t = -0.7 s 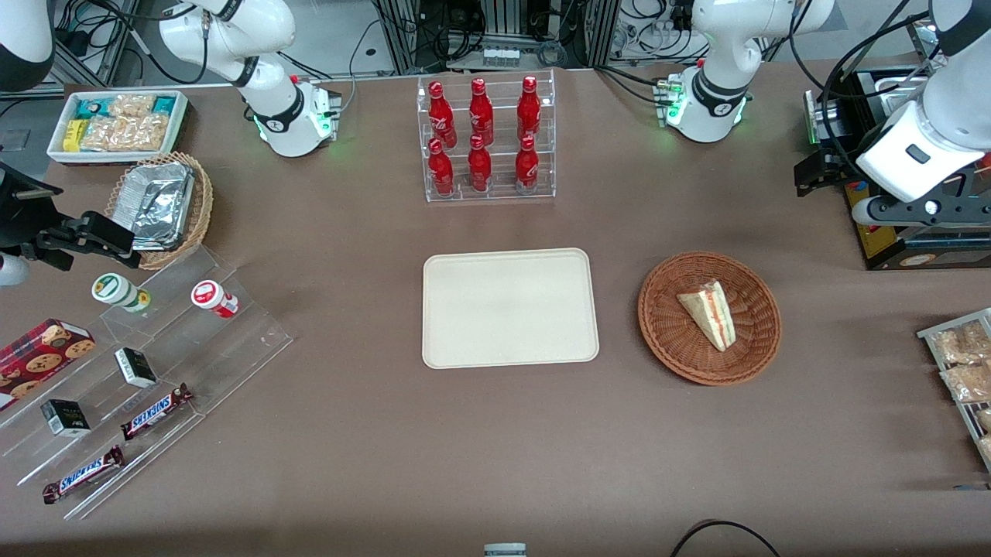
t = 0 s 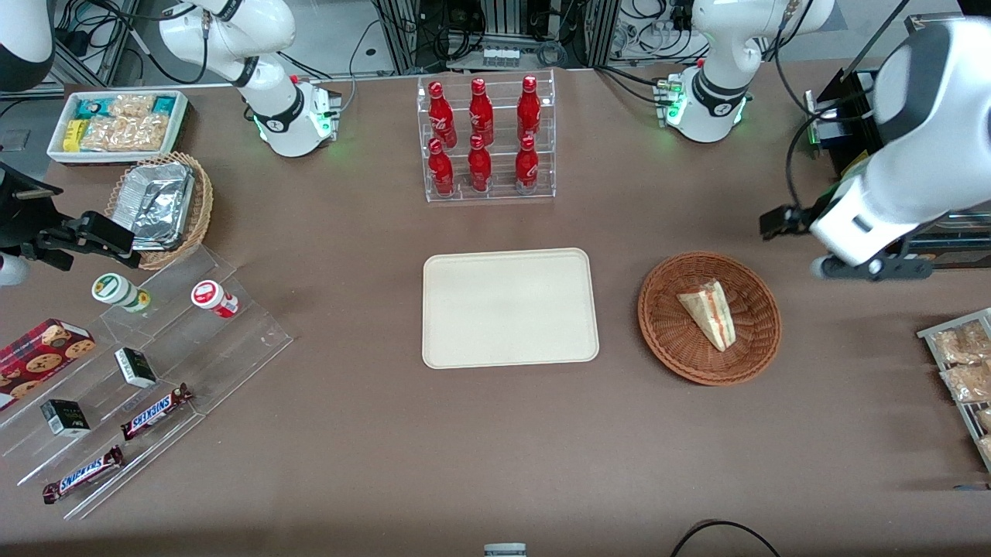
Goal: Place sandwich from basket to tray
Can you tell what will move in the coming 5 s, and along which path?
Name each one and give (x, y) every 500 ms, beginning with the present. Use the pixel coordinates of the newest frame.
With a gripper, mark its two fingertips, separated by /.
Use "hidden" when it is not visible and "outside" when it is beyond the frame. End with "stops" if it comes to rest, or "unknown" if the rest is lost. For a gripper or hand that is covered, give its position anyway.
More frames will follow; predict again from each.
wedge sandwich: (709, 314) (709, 314) (709, 314) (709, 314) (710, 313) (709, 302) (643, 305) (570, 306) (523, 303) (515, 306) (513, 306)
gripper: (768, 234)/(827, 234) (720, 282)/(770, 282) (706, 299)/(746, 282) (703, 306)/(737, 282) (698, 307)/(719, 292) (713, 285)/(723, 281) (638, 282)/(644, 281) (563, 286)/(570, 284) (513, 281)/(519, 280) (510, 288)/(518, 286) (492, 295)/(530, 286)

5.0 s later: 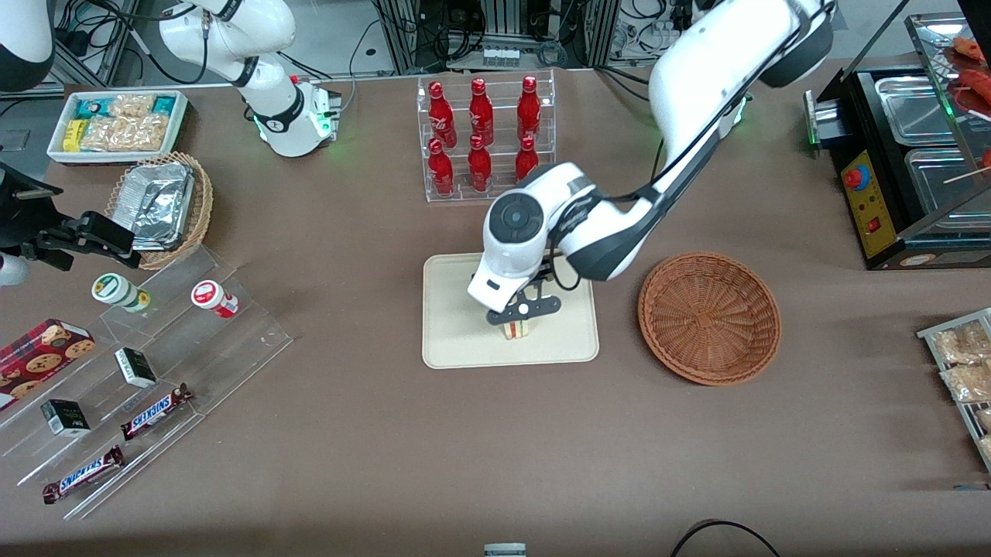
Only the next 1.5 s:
gripper: (492, 294)/(533, 285) (545, 289)/(593, 274) (653, 302)/(705, 288) (694, 281)/(751, 268)

